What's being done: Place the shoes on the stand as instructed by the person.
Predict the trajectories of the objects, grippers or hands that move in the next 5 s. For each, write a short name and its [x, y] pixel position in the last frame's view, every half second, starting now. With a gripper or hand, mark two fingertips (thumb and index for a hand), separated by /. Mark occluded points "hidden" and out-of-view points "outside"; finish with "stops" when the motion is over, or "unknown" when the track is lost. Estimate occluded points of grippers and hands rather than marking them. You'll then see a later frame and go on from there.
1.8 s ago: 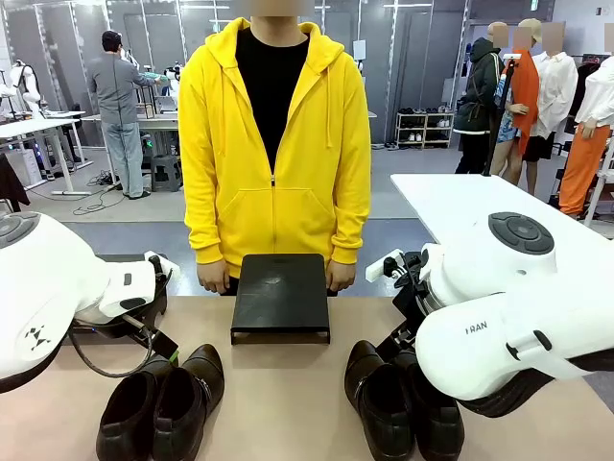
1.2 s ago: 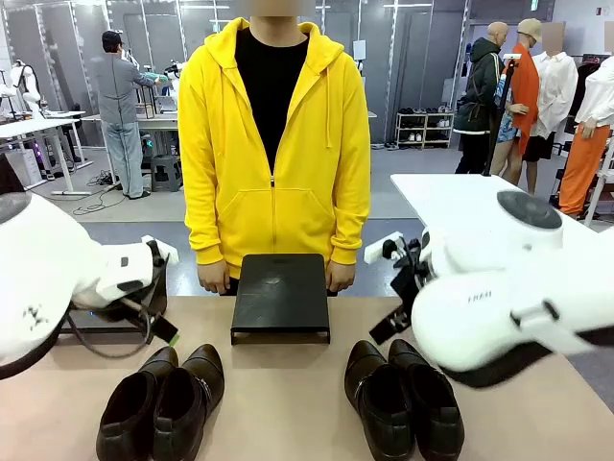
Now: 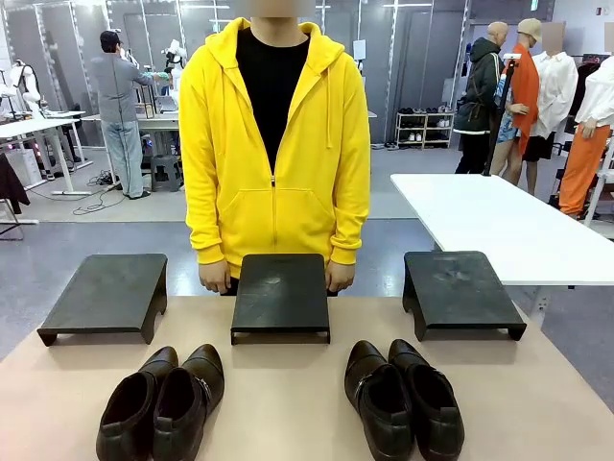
hand on the left: [230, 287]/[224, 293] [236, 287]/[231, 293] [243, 279]/[238, 285] [206, 201]/[196, 213] [159, 200]/[142, 215] [135, 229]/[116, 248] [137, 232]/[119, 254] [142, 229]/[124, 251] [147, 226]/[129, 247] [152, 224]/[134, 243] [156, 222]/[138, 240]
hand on the right: [326, 285]/[333, 291] [333, 285]/[340, 291] [344, 287]/[351, 293] [340, 291]/[347, 297] [329, 288]/[336, 294] [321, 282]/[328, 288] [321, 282]/[329, 288] [326, 286]/[333, 291] [333, 287]/[339, 293] [340, 288]/[346, 294] [344, 289]/[350, 295]
robot's left gripper: outside outside outside outside outside outside outside outside outside [92, 282]/[37, 296] [137, 353]/[73, 362]

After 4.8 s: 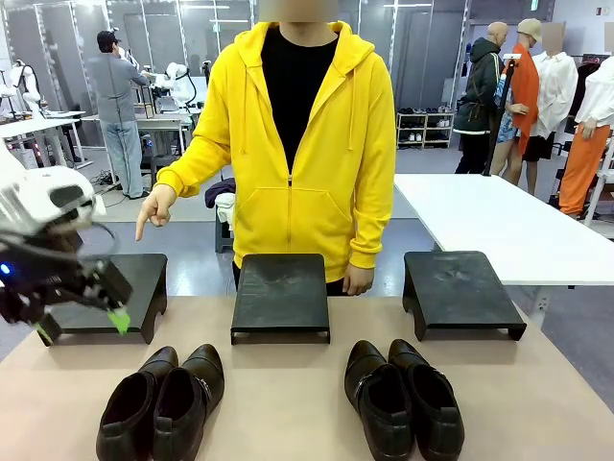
pair of black leather shoes: [160, 405] [160, 405] [160, 405] [160, 405] [160, 405] [161, 405] [145, 384] [118, 356] [74, 331] [72, 335] [71, 311]
robot's left gripper: [123, 326]/[62, 334] [162, 375]/[100, 385] [183, 387]/[125, 397] [185, 399]/[130, 406] [168, 411]/[155, 413] [165, 414]/[159, 415] [161, 408]/[157, 409] [112, 353]/[107, 354] [68, 330]/[63, 331] [68, 340]/[63, 341] [65, 314]/[60, 314]

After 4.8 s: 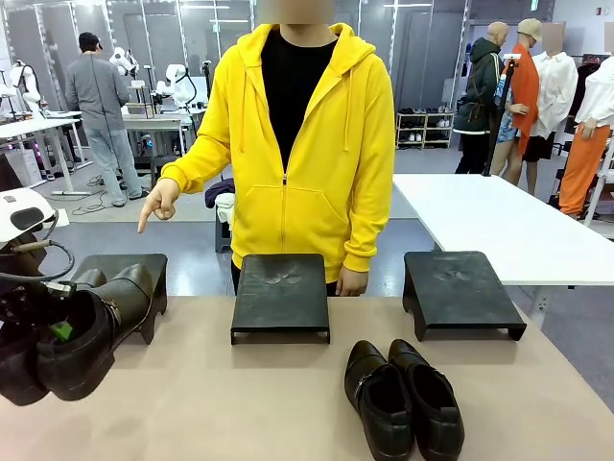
pair of black leather shoes: [71, 333] [72, 277] [86, 265] [96, 269] [97, 276] [98, 280] [99, 284] stops
hand on the left: [157, 214]/[139, 232] [158, 210]/[140, 229] [159, 208]/[139, 223] [158, 206]/[136, 220] [156, 206]/[134, 221] [156, 207]/[134, 222] [156, 208]/[134, 224] [192, 237]/[178, 248] [237, 272]/[233, 278] [239, 283]/[234, 289] [236, 289]/[231, 296]
robot's left gripper: [65, 333]/[60, 334] [70, 281]/[66, 281] [85, 268]/[82, 268] [94, 275]/[90, 275] [96, 282]/[92, 282] [100, 282]/[92, 282] [109, 276]/[79, 275] [109, 275]/[70, 274] stops

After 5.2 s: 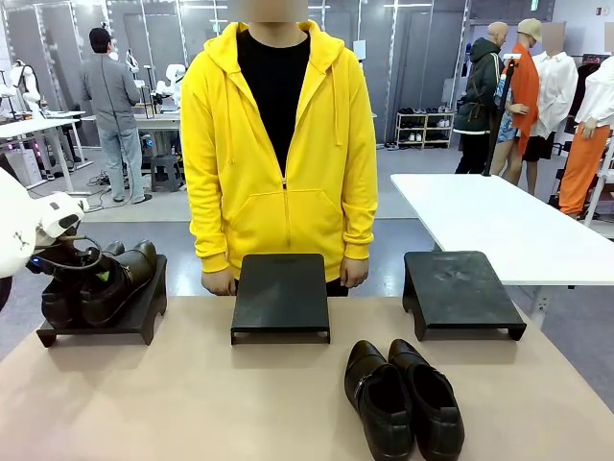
hand on the left: [234, 290]/[228, 297] [237, 289]/[231, 295] [239, 288]/[234, 294] [240, 286]/[235, 292] [240, 286]/[235, 291] [240, 285]/[235, 291] [239, 281]/[233, 287] [239, 247]/[236, 258] [244, 213]/[244, 231] [246, 230]/[248, 251] [241, 226]/[241, 246]
hand on the right: [342, 282]/[347, 288] [340, 286]/[346, 292] [342, 286]/[349, 292] [344, 284]/[350, 290] [343, 284]/[350, 289] [342, 283]/[349, 289] [341, 283]/[347, 289] [332, 282]/[339, 288] [320, 280]/[328, 286] stops
robot's left gripper: [105, 278]/[65, 278] [48, 255]/[9, 261] outside outside outside outside stops

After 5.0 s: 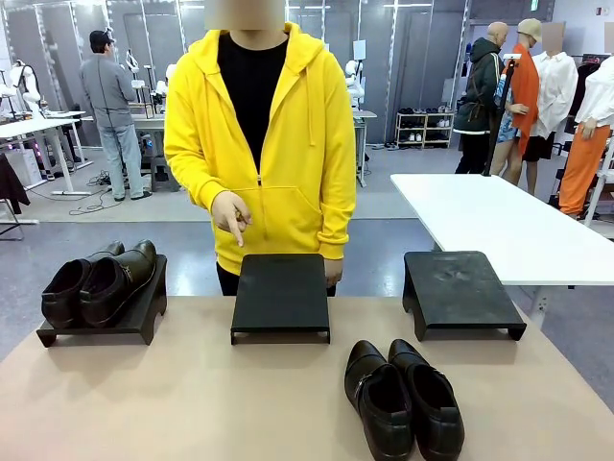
pair of black leather shoes: [405, 401] [405, 401] [405, 401] [405, 401] [405, 401] [405, 401] [404, 401] [403, 401] [403, 401] [403, 401] [402, 377]
hand on the left: [241, 226]/[241, 246] [248, 224]/[248, 245] [255, 223]/[254, 245] stops
hand on the right: [319, 282]/[326, 288] [334, 281]/[341, 287] [344, 283]/[351, 288] [343, 286]/[350, 292] [341, 288]/[348, 294] [341, 288]/[347, 294] [341, 287]/[348, 293] stops
robot's right gripper: outside outside/[591, 257] [512, 297]/[467, 290] [476, 347]/[423, 352] [449, 384]/[398, 391] [436, 398]/[386, 408] [407, 416]/[406, 416] [411, 413]/[401, 415] [409, 413]/[406, 413] [410, 414]/[406, 414] [413, 386]/[409, 386]

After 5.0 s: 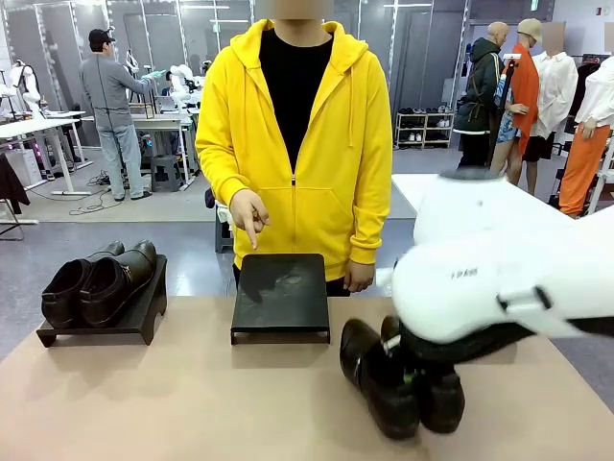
pair of black leather shoes: [402, 377] [375, 291] [303, 260] [285, 262] [272, 265] [279, 272] stops
hand on the left: [254, 227]/[255, 249] [255, 226]/[255, 247] [250, 217]/[249, 240] [246, 210]/[245, 233] [243, 205]/[242, 228] [247, 206]/[246, 228] [245, 208]/[244, 229] [241, 210]/[240, 230] [238, 211]/[237, 231] [236, 249]/[233, 262] [235, 279]/[229, 286]
robot's right gripper: [413, 386]/[409, 386] [380, 290]/[377, 290] [306, 262]/[303, 262] [277, 273]/[274, 273] [273, 272]/[270, 272] [278, 277]/[275, 277] [284, 283]/[279, 283] [300, 279]/[263, 280] [308, 275]/[268, 276] [304, 270]/[263, 269] [305, 272]/[265, 271]

